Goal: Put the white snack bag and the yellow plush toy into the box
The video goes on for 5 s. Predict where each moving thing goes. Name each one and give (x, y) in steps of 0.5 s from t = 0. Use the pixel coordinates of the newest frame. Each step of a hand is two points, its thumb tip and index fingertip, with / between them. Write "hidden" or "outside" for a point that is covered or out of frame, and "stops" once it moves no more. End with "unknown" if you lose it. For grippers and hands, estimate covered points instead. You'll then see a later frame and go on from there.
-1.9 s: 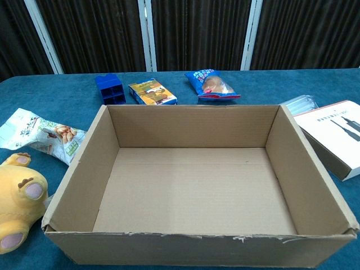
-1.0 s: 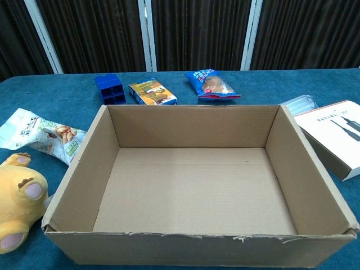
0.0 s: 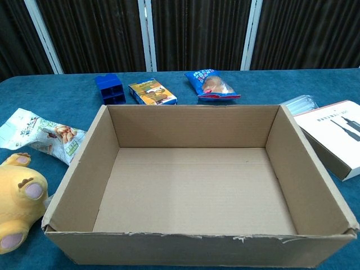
white snack bag: (44, 137) (45, 137) (47, 138) (48, 134) (36, 99) (57, 72) (83, 62) (122, 139) (134, 166) (137, 172) (137, 172)
five-fingered robot hand: outside outside (46, 158)/(62, 117) (55, 148)/(61, 120) (37, 114)/(33, 82) (65, 92)/(60, 45) (92, 76)/(93, 17) (84, 109)/(115, 40) (41, 135)/(83, 59) (6, 163)/(44, 101) (13, 191)/(52, 148)

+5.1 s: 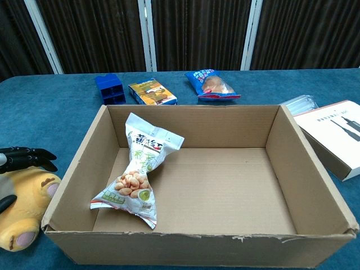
white snack bag: (137, 172) (137, 172) (137, 172) (137, 172) (137, 172) (137, 172) (137, 172) (137, 172) (137, 172) (130, 169) (130, 167)
yellow plush toy: (20, 204) (18, 203) (16, 203) (16, 202) (17, 202) (18, 186) (23, 135) (57, 83) (110, 90) (176, 154) (246, 144)
five-fingered robot hand: (16, 197)/(56, 158) (7, 200)/(43, 149) (2, 201)/(25, 143) (0, 204)/(14, 142) (0, 213)/(19, 152) (0, 225)/(16, 156) outside (38, 105)/(56, 33) (101, 111)/(119, 45) (100, 112)/(125, 20) (33, 115)/(60, 22)

